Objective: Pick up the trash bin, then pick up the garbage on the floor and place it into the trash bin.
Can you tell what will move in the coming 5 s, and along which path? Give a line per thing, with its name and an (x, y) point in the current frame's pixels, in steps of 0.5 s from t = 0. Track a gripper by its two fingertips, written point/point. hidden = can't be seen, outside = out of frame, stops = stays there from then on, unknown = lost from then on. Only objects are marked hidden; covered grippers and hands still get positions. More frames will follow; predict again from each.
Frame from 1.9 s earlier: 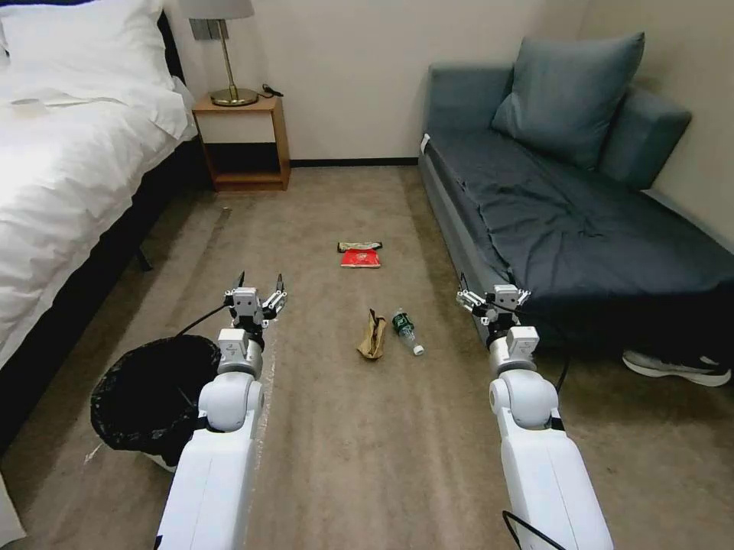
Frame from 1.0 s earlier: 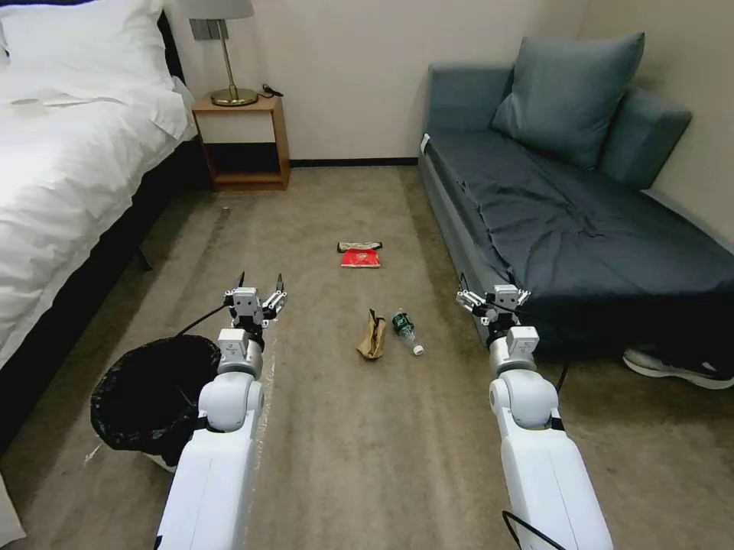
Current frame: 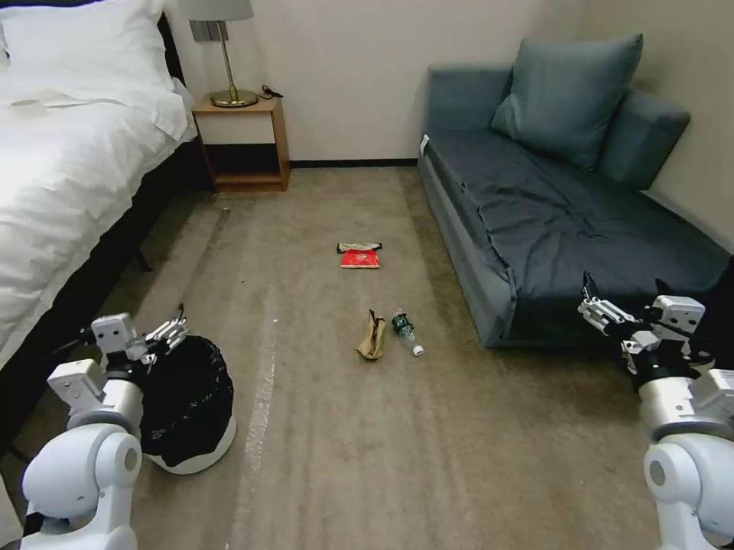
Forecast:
trash bin with black liner: (163, 404) (164, 404) (164, 404) (165, 404) (173, 403) (179, 399) (177, 374) (171, 333) (169, 319) stops
plastic bottle with green label: (406, 331) (407, 332) (408, 332) (408, 332) (410, 332) (409, 332) (408, 331) (406, 331) (407, 333) (408, 344) (410, 360)
crumpled brown paper bag: (372, 337) (372, 337) (372, 338) (373, 338) (375, 338) (374, 337) (372, 337) (372, 337) (372, 338) (372, 351) (372, 367)
red snack packet: (360, 259) (360, 259) (361, 260) (361, 260) (365, 260) (364, 259) (362, 259) (361, 259) (360, 260) (360, 267) (360, 276)
robot's left gripper: (122, 326)/(178, 313) (55, 383)/(112, 354) (62, 411)/(115, 379) (102, 423)/(138, 396) (124, 417)/(137, 407) (131, 414)/(133, 413) (120, 356)/(123, 355) (95, 309)/(98, 308) stops
robot's right gripper: (657, 281)/(587, 275) (605, 284)/(541, 292) (596, 291)/(532, 301) (595, 292)/(531, 302) (597, 291)/(533, 300) (599, 290)/(535, 298) (604, 282)/(539, 288) (581, 292)/(520, 299) stops

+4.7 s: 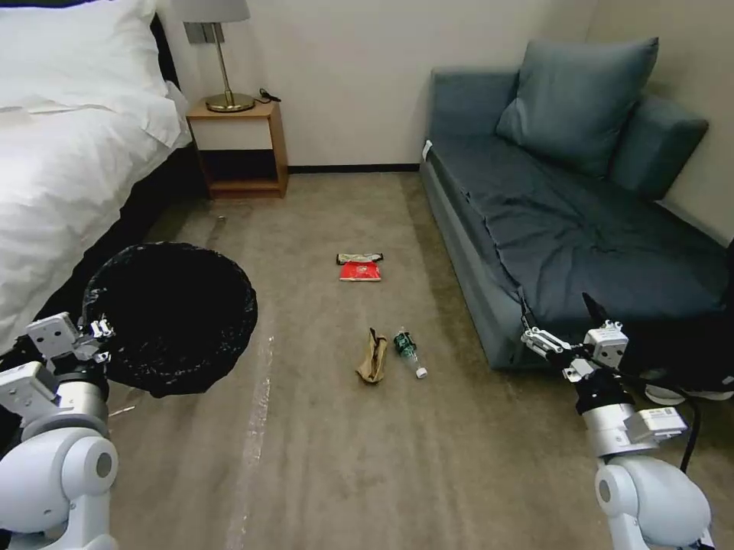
trash bin with black liner: (170, 319) (170, 318) (170, 318) (170, 319) (170, 321) (170, 323) (178, 328) (192, 333) (195, 341) stops
plastic bottle with green label: (408, 352) (410, 365) (413, 378) (416, 394) (417, 409) (418, 425) (419, 433) stops
crumpled brown paper bag: (372, 359) (372, 372) (374, 386) (375, 402) (375, 419) (375, 436) (375, 444) stops
red snack packet: (360, 272) (360, 279) (361, 287) (362, 296) (362, 305) (361, 314) (362, 319) stops
robot's left gripper: (95, 311)/(98, 310) (94, 309)/(97, 308) (93, 309)/(97, 308) (92, 309)/(95, 308) (93, 310)/(95, 309) (94, 314)/(97, 313) (103, 313)/(106, 312) (120, 321)/(123, 321) (124, 330)/(127, 329) (131, 334)/(133, 333) (121, 330)/(124, 329)
robot's right gripper: (584, 296)/(523, 302) (583, 296)/(522, 302) (582, 298)/(522, 304) (579, 299)/(519, 307) (574, 302)/(515, 311) (567, 307)/(509, 316) (535, 316)/(482, 330) (472, 378)/(434, 388) (444, 411)/(411, 421) (424, 418)/(392, 431) (425, 428)/(394, 440)

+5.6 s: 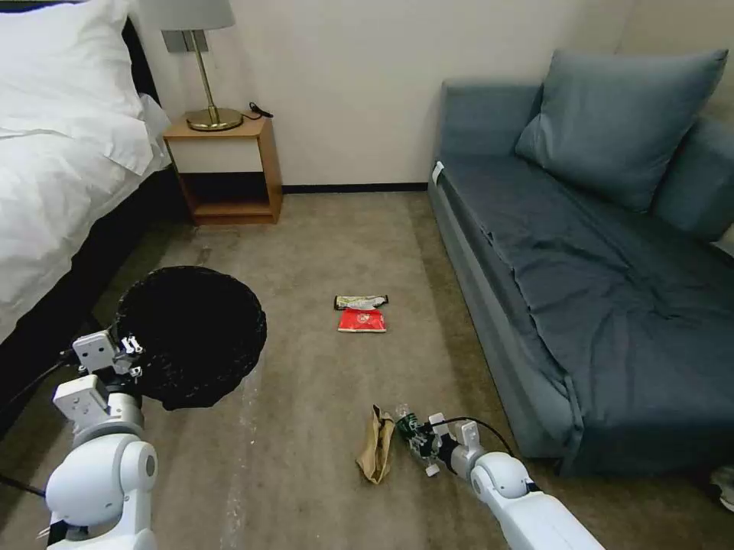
trash bin with black liner: (192, 337) (198, 338) (208, 339) (215, 340) (219, 341) (219, 339) (214, 338) stops
plastic bottle with green label: (414, 439) (416, 411) (368, 323) (294, 285) (224, 300) (228, 322) (233, 349) stops
robot's left gripper: (119, 328)/(122, 327) (126, 328)/(129, 327) (144, 330)/(146, 330) (151, 330)/(153, 329) (155, 331)/(157, 330) (156, 329)/(158, 328) (148, 328)/(150, 327) (145, 327)/(148, 326) (146, 331)/(149, 330) stops
robot's right gripper: (417, 429)/(404, 434) (416, 415)/(410, 417) (379, 308)/(373, 311) (263, 273)/(254, 278) (226, 294)/(217, 299) (235, 294)/(204, 313) (275, 257)/(228, 277) (368, 328)/(328, 335) (382, 415)/(341, 421) (390, 431)/(352, 436) (402, 424)/(366, 428)

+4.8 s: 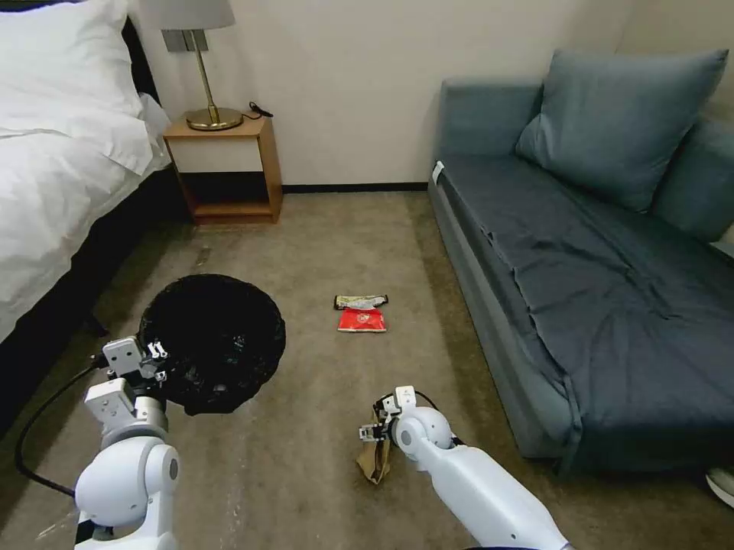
trash bin with black liner: (212, 344) (214, 342) (214, 341) (211, 342) (214, 344) (218, 344) (224, 343) (222, 344) (218, 341) (229, 335) (235, 336)
plastic bottle with green label: (232, 355) (233, 353) (233, 352) (231, 353) (234, 355) (236, 356) hidden hidden (237, 354) (253, 347) (258, 348)
crumpled brown paper bag: (376, 447) (378, 447) (382, 444) (382, 412) (341, 325) (256, 277) (232, 304) (220, 322) (208, 361) (221, 354) (225, 354)
robot's left gripper: (146, 333)/(149, 333) (148, 333)/(151, 332) (148, 330)/(151, 330) (144, 332)/(146, 331) (148, 334)/(151, 333) (154, 333)/(156, 332) (161, 332)/(163, 331) (159, 333)/(161, 332) (153, 332)/(156, 331) (168, 319)/(171, 318) (177, 321)/(179, 320)
robot's right gripper: (399, 426)/(362, 431) (397, 431)/(371, 434) (389, 429)/(383, 430) (386, 395)/(386, 395) (345, 297)/(345, 297) (243, 257)/(243, 258) (228, 284)/(227, 285) (235, 290)/(207, 304) (264, 260)/(215, 281) (442, 235)/(394, 237) (499, 290)/(448, 292)

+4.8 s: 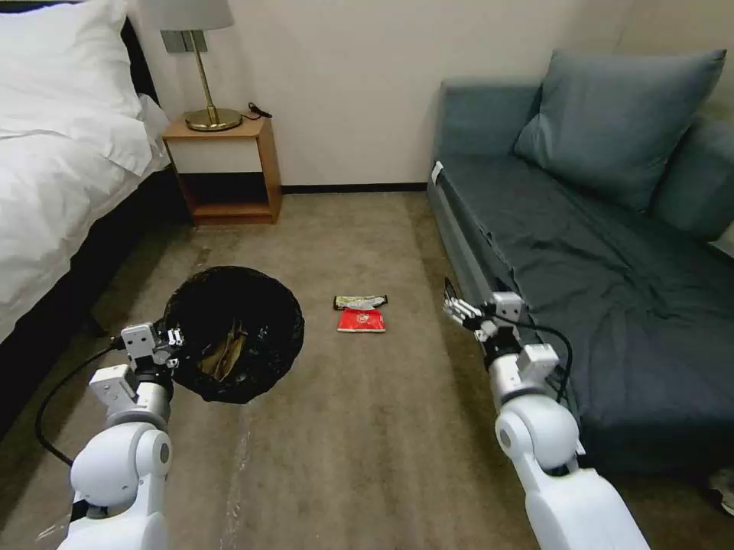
red snack packet: (362, 321) (362, 321) (362, 321) (362, 325) (362, 331) (361, 341) (360, 352) (359, 364) (360, 385) (360, 407) (360, 421)
robot's right gripper: (497, 283)/(448, 284) (492, 298)/(443, 301) (493, 299)/(444, 302) (493, 301)/(444, 305) (495, 304)/(446, 308) (494, 307)/(445, 311) (491, 311)/(443, 315) (490, 312)/(442, 317) (474, 321)/(427, 326) (462, 325)/(416, 332) (463, 323)/(416, 331)

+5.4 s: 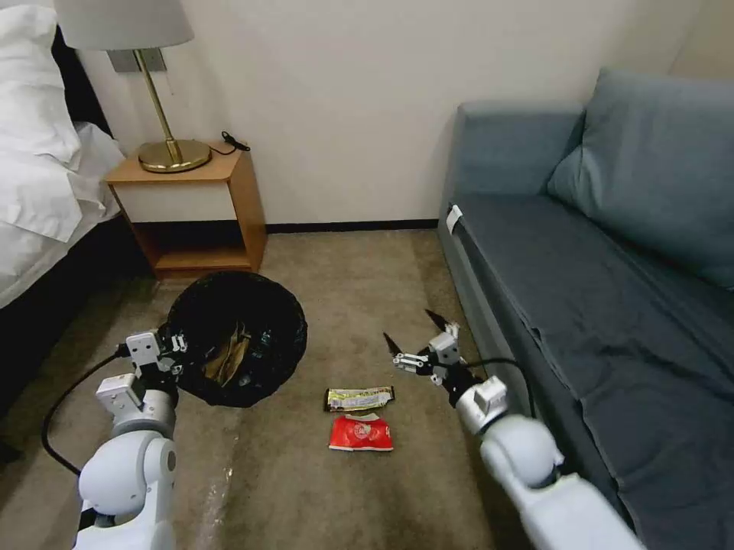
robot's right gripper: (420, 310)/(382, 339) (374, 352)/(361, 393) (352, 386)/(347, 426) (354, 397)/(348, 435) (358, 417)/(351, 451) (358, 418)/(354, 432) (357, 421)/(357, 421) (356, 406)/(356, 407) (358, 416)/(355, 429) (365, 409)/(357, 443) (364, 421)/(357, 446)

